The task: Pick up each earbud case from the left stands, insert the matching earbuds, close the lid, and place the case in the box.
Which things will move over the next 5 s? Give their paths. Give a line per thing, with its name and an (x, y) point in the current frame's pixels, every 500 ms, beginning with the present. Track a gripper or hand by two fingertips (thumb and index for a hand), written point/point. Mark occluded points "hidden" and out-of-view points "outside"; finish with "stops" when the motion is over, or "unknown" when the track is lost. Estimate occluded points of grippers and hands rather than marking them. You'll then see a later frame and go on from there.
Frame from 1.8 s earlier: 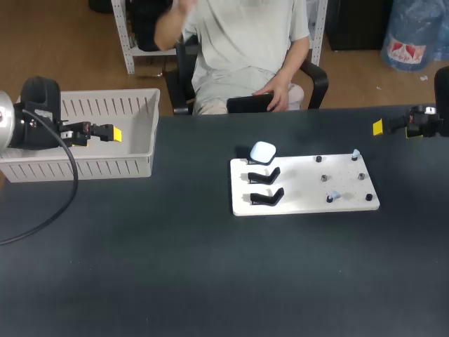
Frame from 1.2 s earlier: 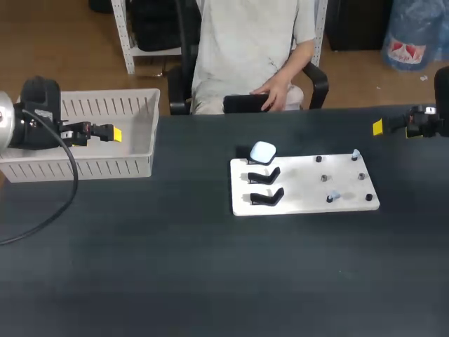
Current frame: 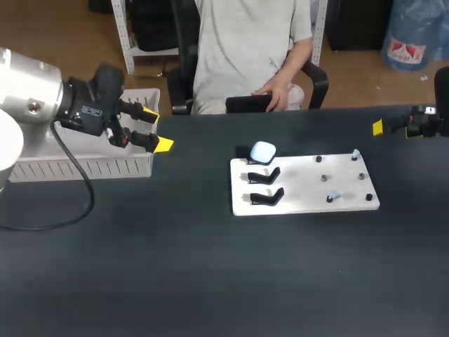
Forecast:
light blue earbud case: (263, 152) (263, 152) (263, 152) (263, 152) (263, 152) (263, 152) (263, 152) (263, 152) (263, 152) (263, 151) (254, 140)
hand on the right: (253, 94)/(267, 111) (262, 93)/(272, 110) (262, 94)/(270, 111) (262, 94)/(270, 111) (263, 94)/(269, 111) (264, 95)/(270, 111) (265, 96)/(270, 110) stops
robot's left gripper: (157, 119)/(169, 144) (199, 127)/(198, 158) (221, 138)/(222, 164) (237, 137)/(238, 162) (245, 142)/(245, 162) (253, 145)/(253, 159) (257, 147)/(257, 160) (260, 148)/(260, 160) (262, 149)/(262, 161) (263, 151)/(263, 157) (256, 131)/(255, 138)

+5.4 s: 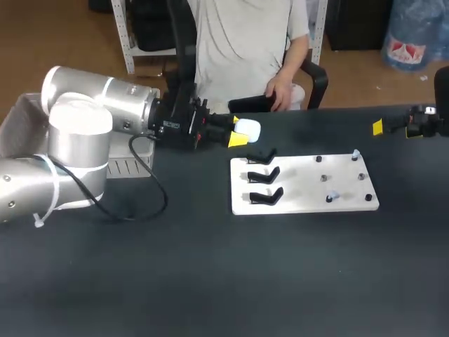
light blue earbud case: (247, 131) (244, 143) (243, 144) (249, 146) (257, 149) (266, 153) stops
robot's left gripper: (249, 130)/(248, 138) (246, 141)/(246, 150) (244, 142)/(245, 151) (250, 143)/(251, 152) (262, 152)/(262, 161) (271, 153)/(271, 162) stops
robot's right gripper: (377, 131)/(408, 134) (377, 131)/(408, 134) (377, 131)/(408, 134) (360, 132)/(390, 131) (337, 153)/(363, 143) (317, 167)/(343, 155) (302, 166)/(329, 153) (282, 165)/(310, 153) (277, 163)/(305, 151) (277, 160)/(305, 149) (288, 138)/(316, 128)

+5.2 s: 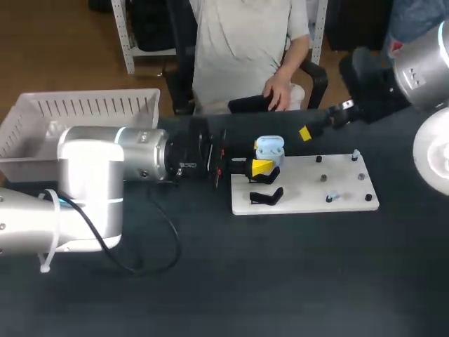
light blue earbud: (356, 153) (356, 153) (356, 153) (356, 153) (356, 153) (356, 153) (356, 153) (356, 153) (355, 151) (354, 150) (339, 148)
robot's right gripper: (304, 136)/(333, 124) (342, 143)/(376, 128) (346, 155)/(382, 139) (351, 156)/(372, 149) (348, 158)/(369, 152) (351, 157)/(368, 153) (352, 157)/(366, 154) (354, 159)/(365, 156) (356, 158)/(362, 156) (352, 153)/(358, 151) (340, 153)/(348, 152)

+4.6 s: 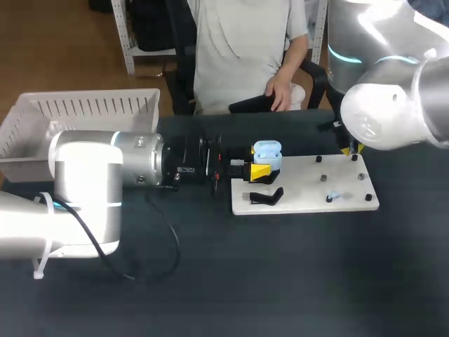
light blue earbud: (354, 150) (332, 148) (296, 145) (294, 143) (293, 143) (282, 147) (278, 148) (276, 149) (272, 149) (268, 149) (265, 150)
robot's right gripper: (350, 153)/(357, 151) (335, 151)/(343, 149) (295, 149)/(304, 148) (292, 148)/(301, 146) (294, 146)/(303, 145) (280, 149)/(288, 152) (280, 150)/(289, 153) (277, 150)/(285, 154) (271, 152)/(278, 156) (268, 148)/(275, 152) (268, 148)/(275, 152)

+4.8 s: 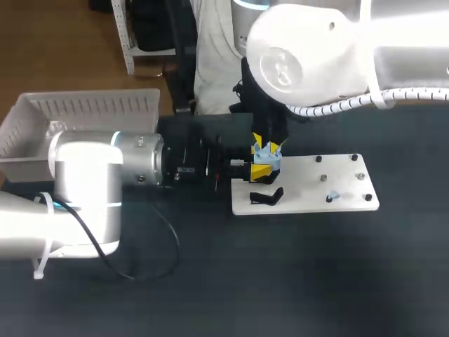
robot's right gripper: (268, 149)/(275, 152) (269, 149)/(275, 152) (270, 150)/(277, 153) (271, 152)/(278, 156) (268, 154)/(279, 159) (274, 149)/(306, 162) (318, 177)/(355, 179) (337, 200)/(362, 199) (335, 204)/(356, 203) (330, 201)/(350, 200) (331, 199)/(347, 199)

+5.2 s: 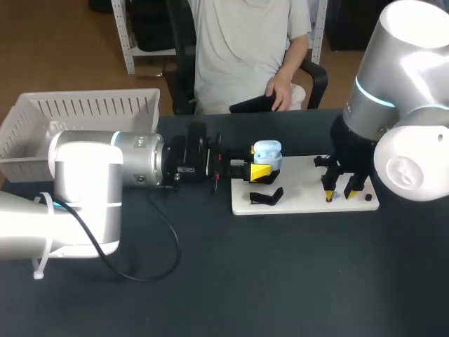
light blue earbud: (334, 195) (334, 195) (334, 195) (335, 194) (340, 189) (344, 176) (323, 159) (293, 149) (285, 146) stops
robot's right gripper: (332, 197)/(347, 197) (332, 199)/(345, 200) (332, 199)/(341, 199) (333, 198)/(341, 198) (337, 193)/(345, 193) (344, 180)/(353, 180) (322, 163)/(331, 162) (285, 153)/(295, 151) (283, 151)/(292, 149) (281, 146)/(289, 142) (274, 149)/(283, 146)

